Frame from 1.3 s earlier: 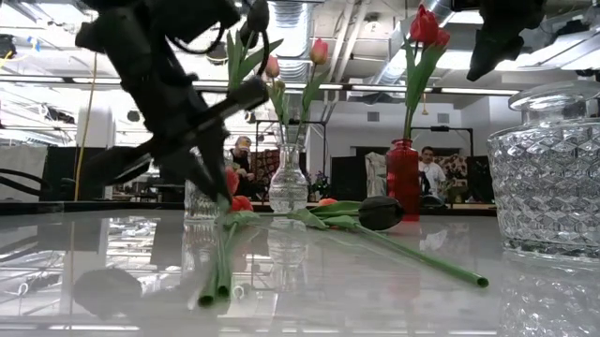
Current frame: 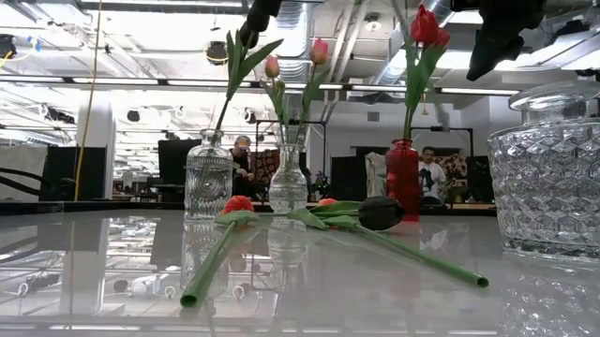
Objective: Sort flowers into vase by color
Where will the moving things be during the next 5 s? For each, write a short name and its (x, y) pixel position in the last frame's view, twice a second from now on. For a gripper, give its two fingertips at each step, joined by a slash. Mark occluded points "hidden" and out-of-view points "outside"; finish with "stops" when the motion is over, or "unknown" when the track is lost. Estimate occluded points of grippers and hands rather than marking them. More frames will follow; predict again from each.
pink-red tulip: (403, 26) (433, 26) (462, 26) (492, 26) (496, 39) (502, 48) (508, 56) (513, 66) (517, 75) stops
robot's left gripper: outside outside outside outside outside outside outside outside outside (296, 59)/(315, 23) (234, 153)/(263, 141)

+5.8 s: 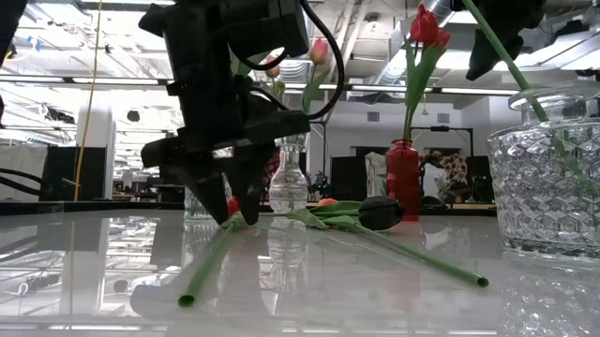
pink-red tulip: (217, 244) (145, 231) (153, 171) (205, 75) (282, 39) (321, 27) (335, 20) (330, 19) (325, 17) (328, 18) (334, 19)
robot's left gripper: (226, 223)/(251, 223) (237, 224)/(238, 224) (249, 171)/(250, 171) (301, 37)/(301, 37) outside outside outside outside outside outside outside
robot's right gripper: (471, 67)/(470, 79) (471, 67)/(470, 79) (471, 67)/(469, 79) (446, 37)/(443, 54) outside/(412, 19) outside outside outside outside outside outside

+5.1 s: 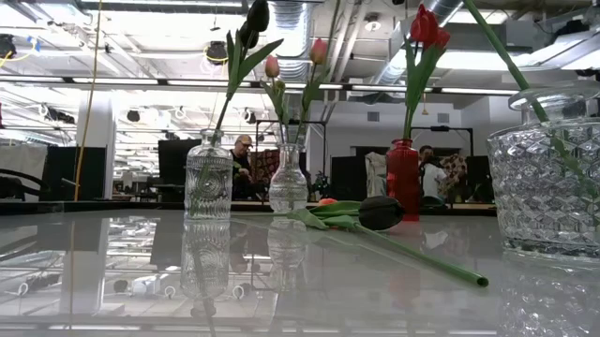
pink-red tulip: (335, 19) (364, 19) (394, 19) (424, 19) (488, 16) (540, 17) (542, 29) (544, 33) (550, 37) (554, 40) (555, 41)

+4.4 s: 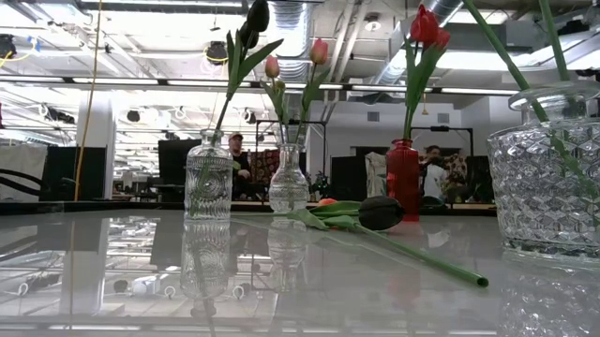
pink-red tulip: (554, 39) (555, 41) (548, 48) (532, 64) (524, 74) stops
black tulip: (323, 214) (323, 214) (323, 214) (323, 214) (323, 214) (323, 214) (323, 214) (322, 214) (323, 212) (327, 208) (326, 180)
orange tulip: (389, 242) (389, 242) (389, 242) (389, 242) (389, 242) (389, 242) (389, 242) (389, 242) (397, 242) (416, 242) (424, 242)
robot's left gripper: outside outside outside outside outside (319, 42)/(324, 31) (321, 105)/(325, 102) (319, 185)/(322, 193) (311, 223)/(314, 231) (313, 226)/(314, 227) (320, 188)/(321, 188)
robot's right gripper: outside outside outside outside outside/(529, 0) outside/(531, 6) stops

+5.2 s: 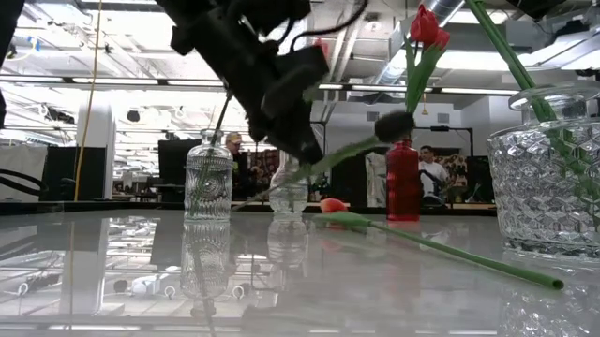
black tulip: (324, 163) (321, 86) (273, 45) (233, 27) (202, 15) (203, 21) (209, 35) (211, 45) (208, 50) (208, 61) (209, 79)
robot's left gripper: (321, 169)/(323, 169) (324, 90)/(325, 89) (304, 11)/(306, 8) outside outside outside outside outside outside (215, 8)/(216, 6) (213, 44)/(217, 35)

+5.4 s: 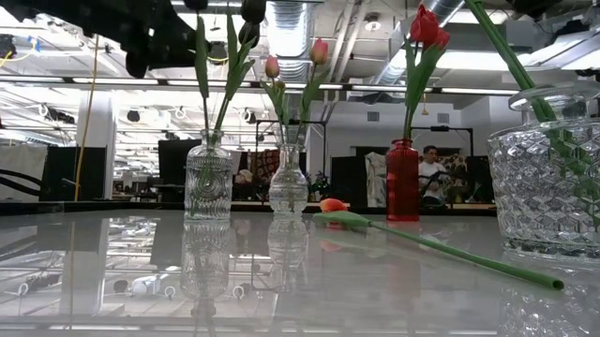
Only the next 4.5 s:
pink-red tulip: (517, 75) (517, 75) (517, 75) (517, 75) (517, 75) (517, 75) (517, 75) (517, 75) (532, 77) (551, 80)
pink-red tulip: (522, 73) (522, 73) (522, 73) (522, 73) (522, 73) (522, 73) (522, 73) (522, 73) (535, 75) (553, 78)
orange tulip: (424, 242) (424, 242) (424, 242) (424, 242) (424, 242) (424, 242) (424, 242) (426, 242) (434, 238) (441, 231)
wide diamond-patterned glass vase: (557, 174) (557, 174) (557, 174) (557, 174) (557, 174) (557, 174) (557, 174) (557, 174) (567, 174) (581, 174)
robot's left gripper: (206, 61)/(212, 49) (182, 63)/(183, 49) (172, 85)/(173, 73) (174, 95)/(174, 85) (174, 104)/(175, 94) stops
robot's right gripper: outside/(521, 7) (482, 15)/(471, 37) (445, 69)/(449, 83) (414, 110)/(423, 123) (384, 135)/(398, 147) (366, 161)/(384, 172) (344, 200)/(362, 209) (339, 218)/(359, 225) (353, 223)/(355, 224) (336, 207)/(338, 208)

